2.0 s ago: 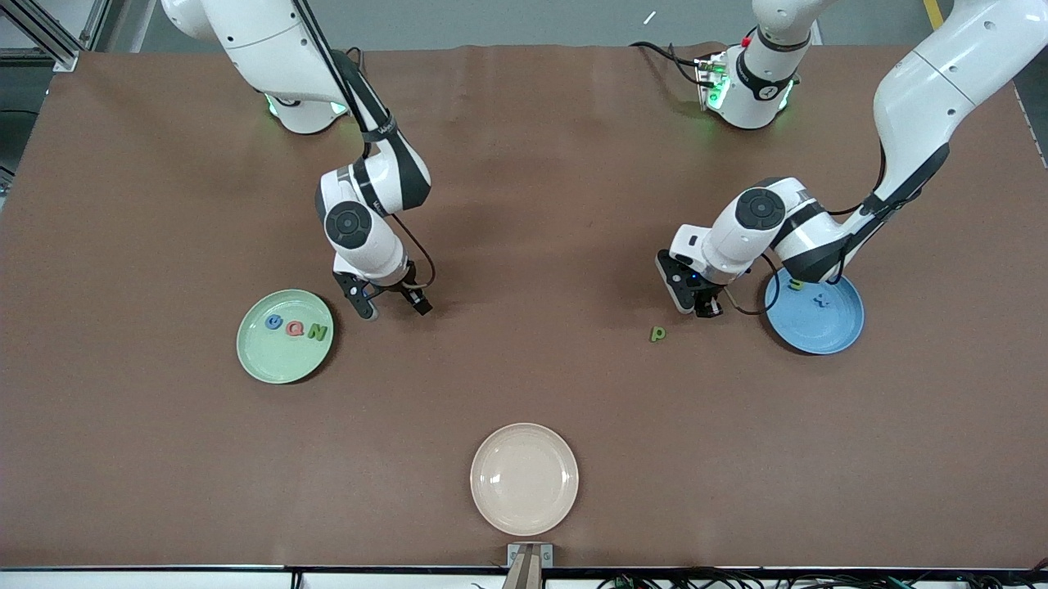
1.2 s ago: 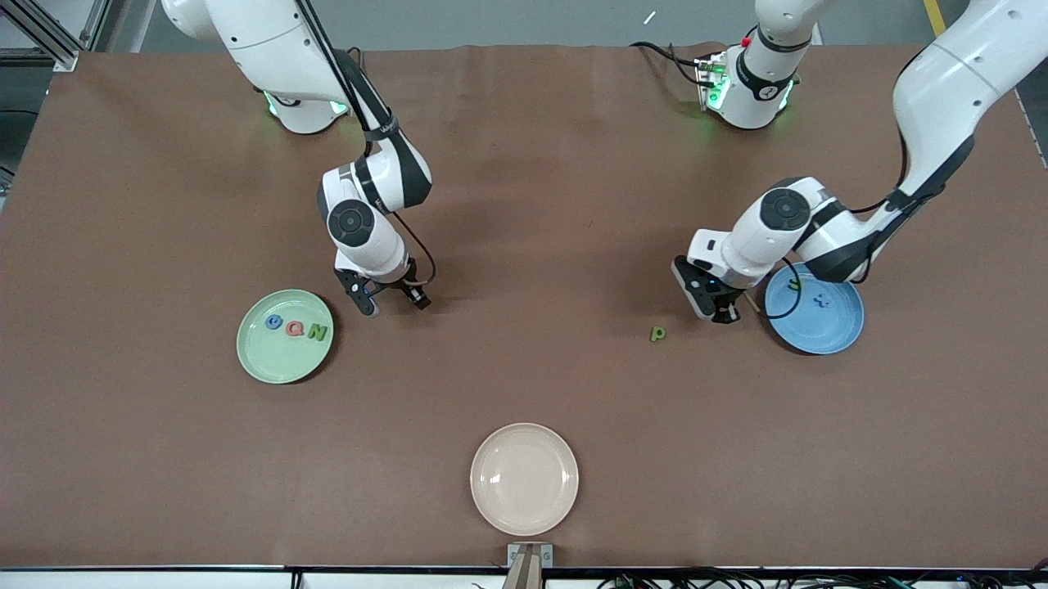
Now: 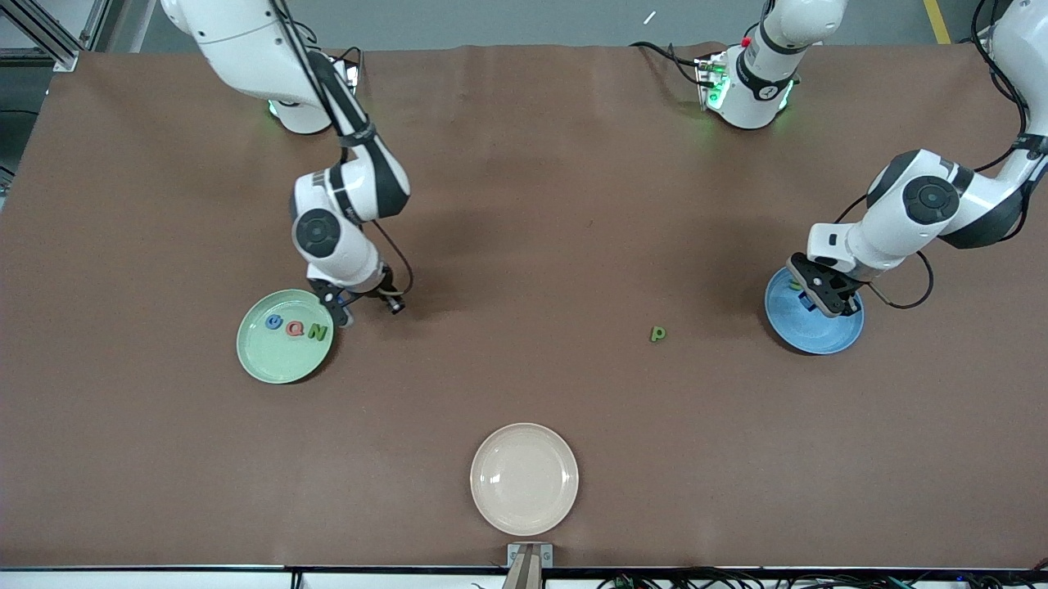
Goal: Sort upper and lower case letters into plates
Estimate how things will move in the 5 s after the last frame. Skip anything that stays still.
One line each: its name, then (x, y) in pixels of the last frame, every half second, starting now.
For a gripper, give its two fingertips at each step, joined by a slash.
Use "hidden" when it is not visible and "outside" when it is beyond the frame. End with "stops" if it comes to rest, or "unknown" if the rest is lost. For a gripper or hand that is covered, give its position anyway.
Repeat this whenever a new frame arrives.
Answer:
robot's left gripper: (803, 298)/(811, 308) (814, 297)/(821, 308) (804, 298)/(811, 308) (803, 292)/(822, 317) (798, 296)/(828, 332) (765, 306)/(803, 336) (675, 298)/(718, 317) (650, 311)/(693, 323) (642, 315)/(684, 323) (646, 324)/(678, 330) (640, 324)/(667, 329)
robot's right gripper: (394, 292)/(401, 301) (316, 300)/(323, 310) (289, 305)/(296, 314) (293, 304)/(300, 313) (285, 299)/(303, 324) (269, 298)/(296, 329) (247, 299)/(279, 327) (219, 296)/(260, 314) (172, 299)/(217, 306) (173, 293)/(219, 299) (155, 291)/(203, 297)

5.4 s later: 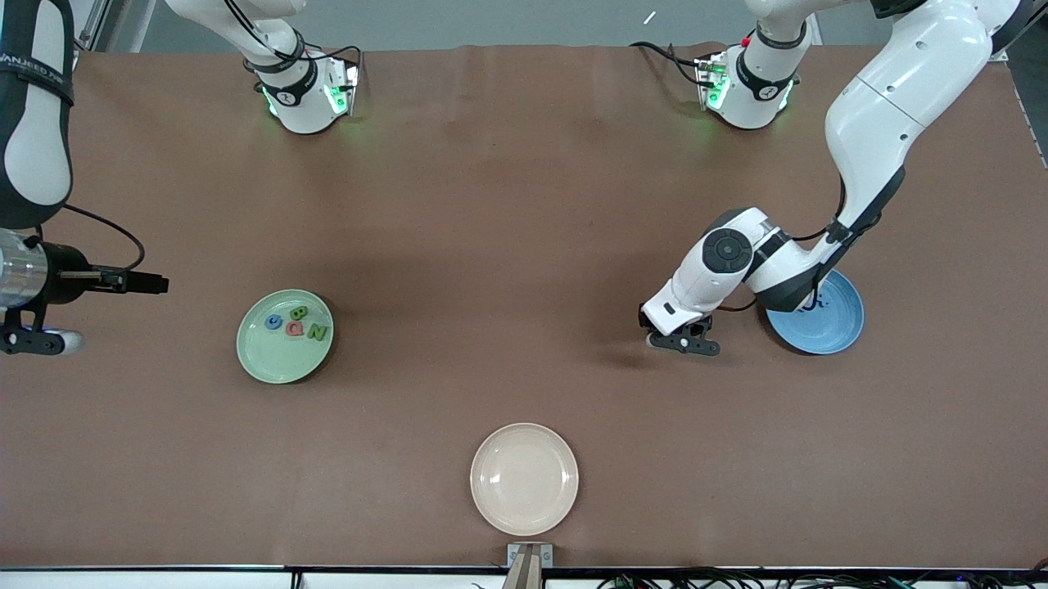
robot's left gripper: (649, 330)/(672, 334) (652, 333)/(673, 336) (656, 335)/(668, 337) (657, 336)/(669, 337) (688, 316)/(702, 317) (770, 307)/(783, 309) (810, 318)/(824, 321) (808, 327)/(821, 331) (811, 330)/(824, 334) (809, 330)/(830, 337) (810, 333)/(855, 349)
robot's right gripper: (111, 280)/(166, 285) (90, 291)/(148, 297) (73, 292)/(134, 298) (74, 292)/(132, 299) (55, 286)/(112, 289) (51, 263)/(112, 263) (37, 235)/(100, 235) (26, 205)/(90, 204) (16, 185)/(83, 184) (26, 191)/(94, 189) (32, 185)/(99, 183)

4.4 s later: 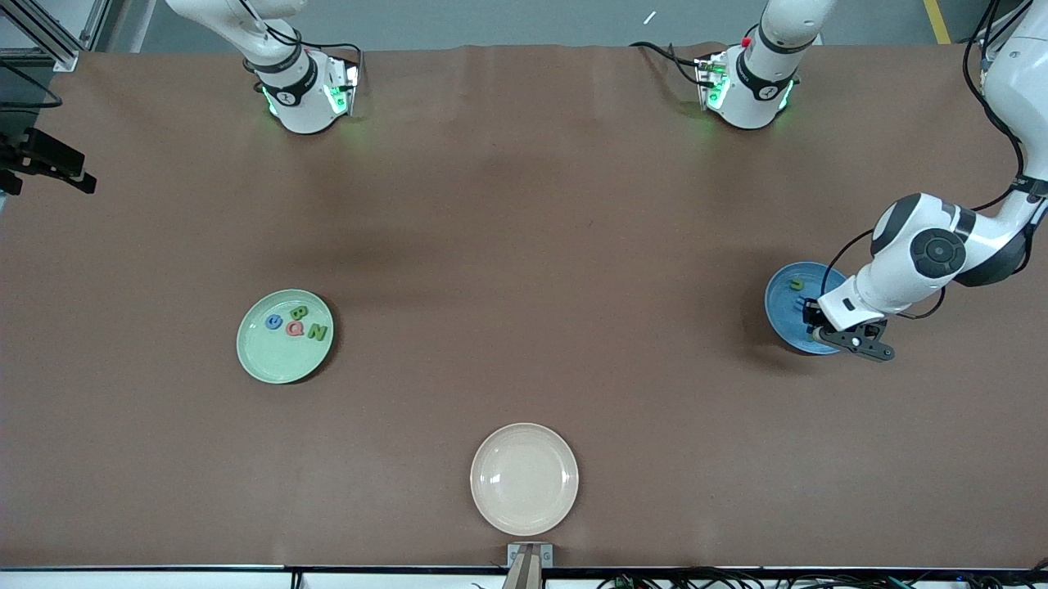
robot's left gripper: (810, 330)/(826, 335) (809, 331)/(854, 347) (811, 337)/(857, 353) (842, 320)/(894, 336) (861, 297)/(920, 309) (899, 284)/(965, 293) (903, 284)/(970, 291) (922, 287)/(993, 292) (941, 278)/(1012, 276) stops

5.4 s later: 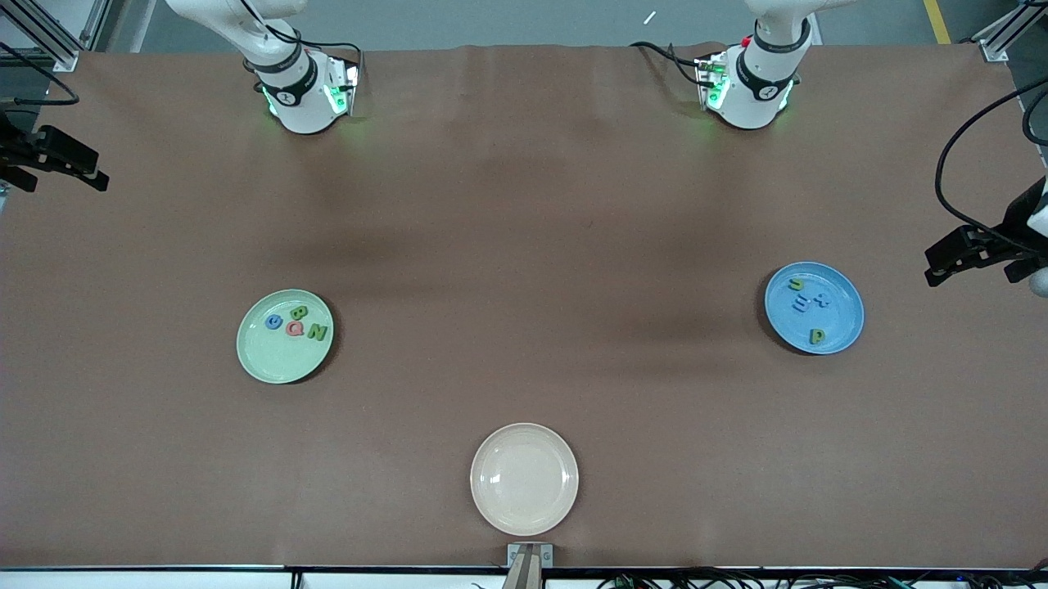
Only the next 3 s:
robot's left gripper: (931, 281)/(1004, 278) (932, 278)/(1006, 275) (936, 278)/(1011, 274) (931, 265)/(1001, 262) (947, 254)/(1017, 250) (934, 253)/(1005, 251) (932, 249)/(1002, 247)

